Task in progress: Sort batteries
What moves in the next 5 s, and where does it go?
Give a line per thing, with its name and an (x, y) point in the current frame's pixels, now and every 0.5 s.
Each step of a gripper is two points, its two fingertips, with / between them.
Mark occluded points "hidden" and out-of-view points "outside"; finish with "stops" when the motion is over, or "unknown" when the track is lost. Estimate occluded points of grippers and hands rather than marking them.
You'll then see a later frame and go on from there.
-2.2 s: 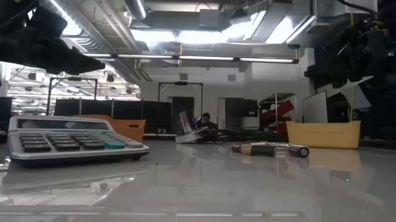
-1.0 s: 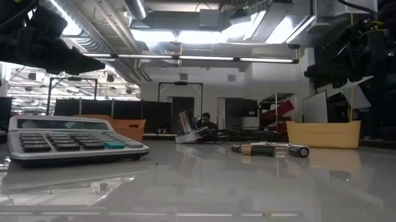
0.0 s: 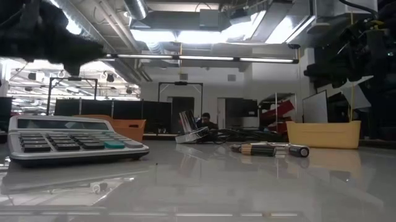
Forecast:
black battery: (250, 146) (250, 146) (250, 146) (250, 146) (250, 146) (250, 146) (250, 146) (250, 146) (250, 146) (250, 146) (253, 135)
robot's left gripper: (107, 52)/(103, 46) outside (132, 19)/(131, 9) outside (244, 62)/(249, 60) (259, 113)/(264, 113) (250, 131)/(255, 132) (252, 138)/(256, 139) (248, 145)/(253, 147) (252, 149)/(253, 150) (251, 143)/(253, 144)

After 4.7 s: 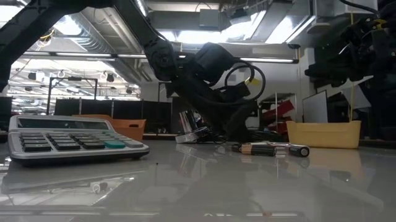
copper and black battery: (242, 148) (242, 148) (242, 148) (242, 148) (242, 148) (242, 148) (241, 148) (237, 148) (230, 148) (219, 149) (207, 149)
black battery: (250, 146) (256, 128) (201, 106) (147, 92) (106, 103) hidden hidden hidden hidden hidden hidden
silver battery: (278, 146) (278, 146) (278, 146) (278, 146) (278, 146) (278, 146) (278, 146) (278, 146) (278, 146) (281, 140) (291, 124)
robot's left gripper: (252, 149)/(253, 150) (253, 126)/(255, 126) (223, 91)/(225, 91) (131, 87)/(133, 86) (99, 105)/(101, 106) (114, 109)/(117, 110) (124, 109)/(127, 110) (125, 109)/(128, 110) (127, 109)/(130, 109) (135, 109)/(138, 109) (166, 101)/(171, 100)
robot's right gripper: (313, 68)/(309, 72) (314, 67)/(310, 71) (314, 69)/(309, 73) (301, 84)/(297, 88) (289, 97)/(284, 101) (287, 126)/(283, 129) (287, 135)/(283, 137) (287, 148)/(283, 149) (285, 148)/(284, 149) (282, 142)/(281, 143) (289, 123)/(288, 124)

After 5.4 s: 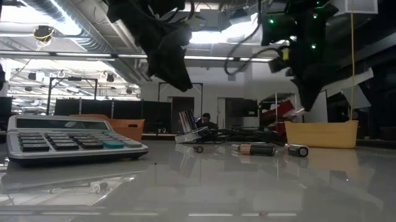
copper and black battery: (198, 149) (183, 149) (169, 149) (154, 149) (153, 149) (161, 141) (146, 119) (124, 103) hidden hidden hidden
robot's left gripper: (187, 90)/(191, 88) (189, 107)/(188, 108) (176, 112)/(167, 115) (159, 148)/(144, 153) (149, 154)/(146, 155) (158, 147)/(158, 147) (168, 111)/(167, 111) (126, 102)/(126, 103) (117, 115)/(116, 117) (131, 114)/(132, 116) (134, 113)/(135, 116)
robot's right gripper: (310, 107)/(309, 107) (334, 116)/(332, 115) (334, 120)/(330, 117) (332, 122)/(326, 116) (329, 122)/(323, 117) (329, 122)/(323, 117) (329, 122)/(323, 116) (330, 122)/(323, 116) (320, 113)/(312, 109) (324, 108)/(306, 109) (317, 115)/(291, 110)

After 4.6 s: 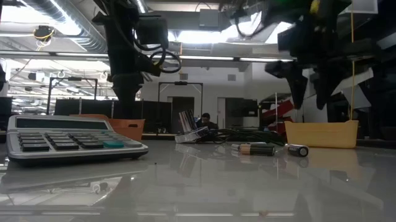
black battery: (299, 150) (299, 150) (299, 151) (297, 151) (280, 150) stops
silver battery: (291, 148) (291, 148) (292, 148) (296, 148) (301, 148) (306, 129) (320, 119) (318, 116) hidden hidden hidden
robot's left gripper: (132, 114)/(133, 116) (135, 113)/(137, 116) (139, 112)/(140, 115) (140, 112)/(141, 115) (142, 112)/(143, 115) (162, 107)/(164, 108) (191, 86)/(194, 85) (225, 67)/(229, 63) (247, 103)/(250, 101) (261, 126)/(265, 128) (255, 144)/(258, 147)
robot's right gripper: (321, 106)/(300, 106) (316, 121)/(291, 116) (313, 152)/(287, 146) (309, 156)/(296, 154) (306, 149)/(302, 148) (312, 128)/(309, 127) (328, 115)/(326, 115) (326, 115)/(324, 114) (318, 118)/(312, 116) (313, 119)/(306, 117) (312, 119)/(305, 117)

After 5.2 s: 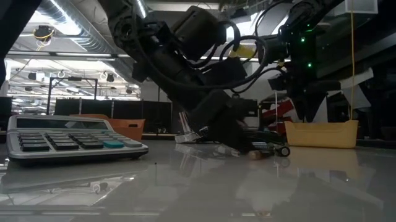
copper and black battery: (261, 154) (280, 156) (268, 155) (264, 155) (263, 155) (271, 156) (272, 156) (266, 156) stops
black battery: (281, 150) (284, 150) (298, 151) (294, 151) (291, 150) (291, 150) (291, 150) (291, 150) (292, 151) (290, 151) (289, 151)
copper and black battery: (259, 148) (261, 149) (259, 147) (201, 117) (149, 96) (117, 113) hidden hidden hidden hidden hidden
robot's left gripper: (250, 149)/(253, 153) (251, 150)/(252, 152) (250, 145)/(251, 146) (224, 105)/(224, 105) (136, 92)/(136, 93) (106, 111)/(107, 113) (119, 112)/(122, 116) (157, 97)/(162, 96) (200, 74)/(205, 66) (245, 99)/(256, 89) (265, 126)/(278, 120)
robot's right gripper: (312, 120)/(305, 117) (314, 117)/(306, 120) (320, 98)/(299, 105) (306, 91)/(283, 92) (283, 95)/(261, 95) (275, 99)/(254, 97) (298, 130)/(275, 126) (306, 147)/(281, 141) (303, 160)/(282, 154) (293, 158)/(290, 157) (294, 159)/(289, 158)

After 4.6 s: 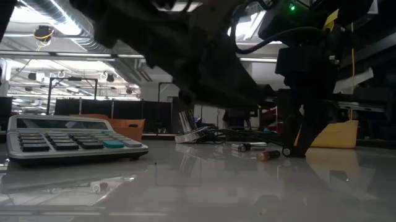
copper and black battery: (269, 155) (268, 155) (268, 155) (267, 155) (259, 154) (237, 152) (189, 150) hidden hidden hidden hidden
black battery: (289, 151) (289, 151) (289, 151) (289, 151) (289, 151) (289, 151) (289, 151) (280, 144) (233, 109) (180, 79) (107, 65)
robot's left gripper: (251, 107)/(262, 97) (271, 129)/(284, 125) (261, 146)/(273, 147) (248, 155)/(258, 159) (250, 156)/(253, 157) (252, 156)/(252, 156) (251, 111)/(254, 111) (156, 117)/(160, 116) (135, 105)/(138, 105) (120, 46)/(122, 45) (115, 36)/(118, 35)
robot's right gripper: (294, 158)/(289, 157) (294, 159)/(289, 158) (294, 159)/(290, 158) (294, 159)/(290, 158) (294, 159)/(290, 158) (294, 159)/(290, 158) (294, 159)/(290, 158) (294, 159)/(289, 158) (262, 134)/(258, 133) (179, 57)/(178, 56) (111, 64)/(112, 63)

